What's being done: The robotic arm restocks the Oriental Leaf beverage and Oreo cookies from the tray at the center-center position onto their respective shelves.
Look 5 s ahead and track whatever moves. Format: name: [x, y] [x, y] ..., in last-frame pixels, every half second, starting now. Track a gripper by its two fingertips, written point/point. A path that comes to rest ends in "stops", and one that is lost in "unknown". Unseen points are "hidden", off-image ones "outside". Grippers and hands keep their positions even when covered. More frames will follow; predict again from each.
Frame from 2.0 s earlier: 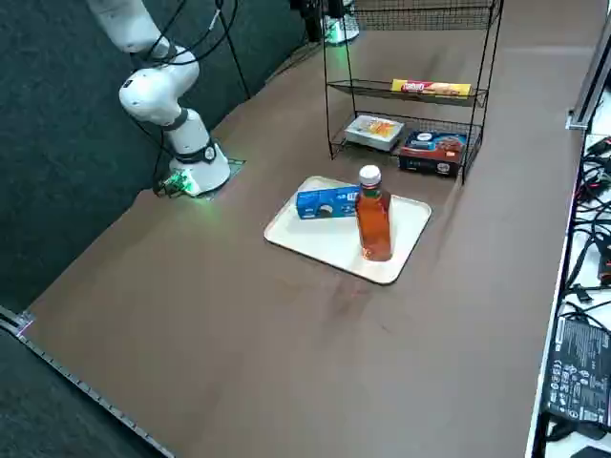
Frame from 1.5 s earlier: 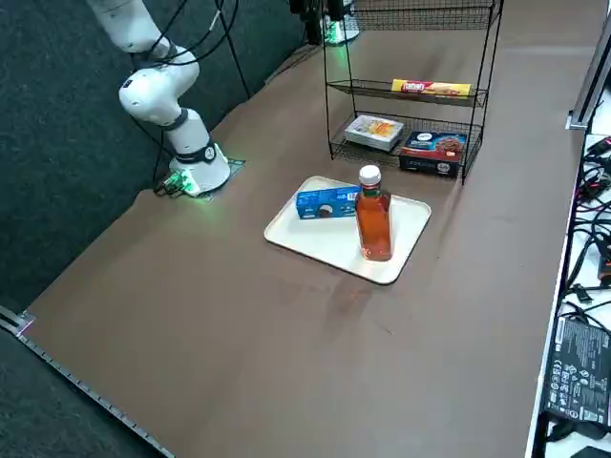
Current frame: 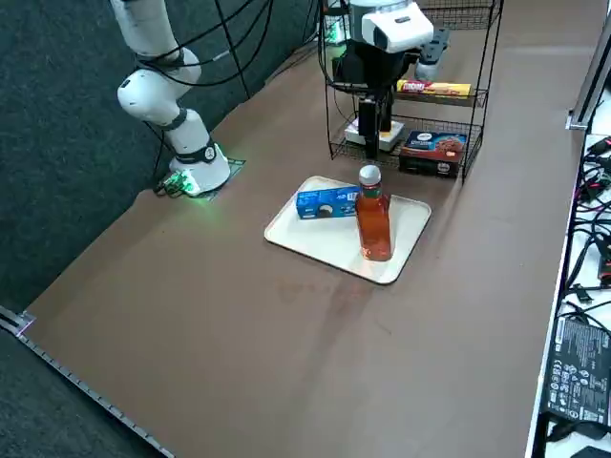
gripper: [371, 155]/[384, 130] [372, 168]/[385, 142] [371, 174]/[384, 148] [372, 184]/[385, 157] [371, 192]/[383, 165] [372, 199]/[384, 172] [366, 199]/[379, 173] [366, 200]/[378, 174] [367, 199]/[377, 177] [368, 198]/[376, 181] [370, 194]/[378, 177]

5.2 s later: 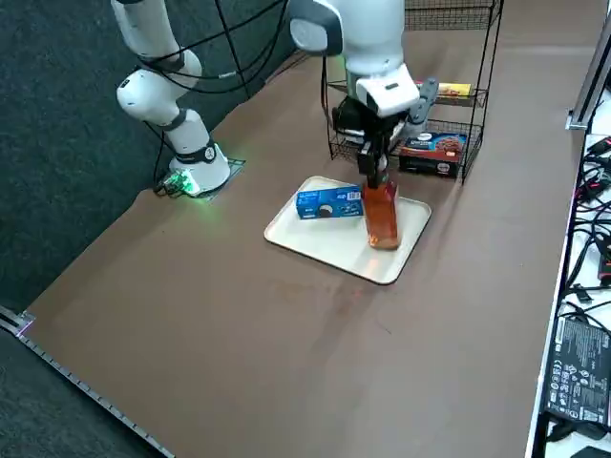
amber tea bottle with white cap: [380, 205] [400, 139] [391, 87] [383, 53] [375, 53] [367, 53] [368, 51] [368, 53] [368, 56] [368, 60] [369, 63]
gripper: [374, 183]/[382, 166] [387, 120]/[397, 100] [378, 61]/[387, 37] [366, 43]/[374, 17] [360, 46]/[369, 20] [352, 54]/[360, 29] [352, 52]/[362, 27] [357, 48]/[366, 23] [358, 50]/[368, 26] [356, 58]/[366, 36] [356, 62]/[366, 40]

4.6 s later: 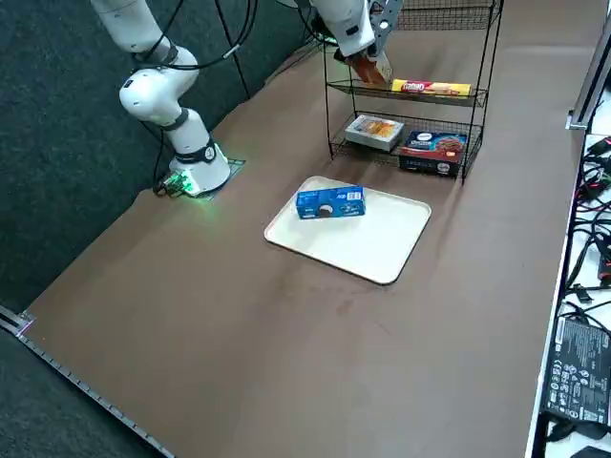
amber tea bottle with white cap: [368, 60] [369, 64] [368, 67] [368, 67] [369, 69] [369, 71] stops
gripper: [357, 59]/[366, 37] [356, 62]/[366, 40] [357, 64]/[366, 43] [358, 66]/[368, 45] [357, 67]/[369, 41] [355, 70]/[370, 35] [352, 72]/[369, 36] [343, 81]/[361, 45] [327, 114]/[346, 82] [323, 169]/[335, 141] [326, 192]/[335, 165]

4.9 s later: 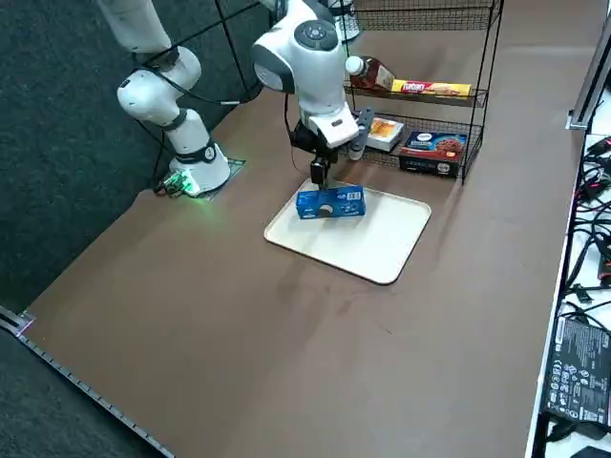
blue Oreo box: [330, 202] [330, 202] [330, 202] [330, 202] [330, 202] [330, 202] [330, 199] [343, 157] [363, 95] [383, 33] hidden
gripper: [324, 190]/[334, 162] [336, 198]/[343, 172] [337, 203]/[342, 178] [335, 206]/[339, 181] [332, 209]/[336, 185] [328, 214]/[332, 190] [326, 210]/[329, 195] [330, 186]/[334, 170] [353, 121]/[358, 103] [374, 50]/[383, 28] outside

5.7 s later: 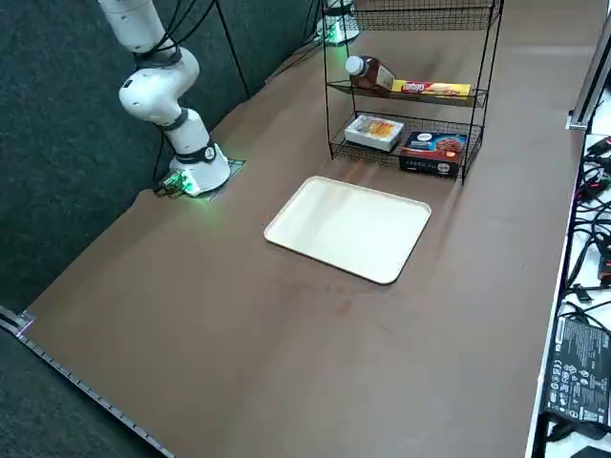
gripper: outside outside outside outside outside outside outside outside outside [382, 1]/outside [366, 19]/outside

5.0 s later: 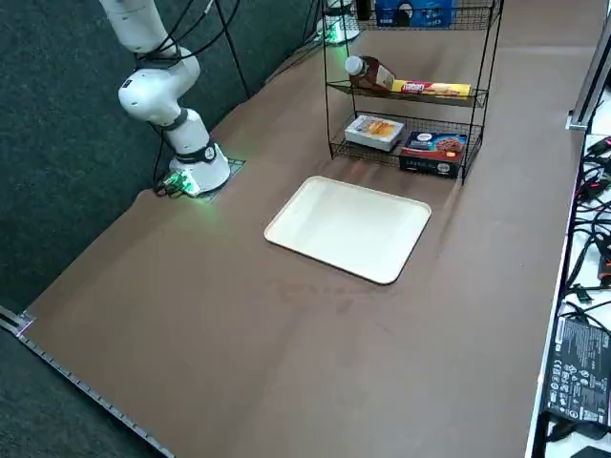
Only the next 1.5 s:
gripper: [366, 19]/outside [341, 37]/[360, 16] [312, 55]/[332, 35] [303, 65]/[322, 44]

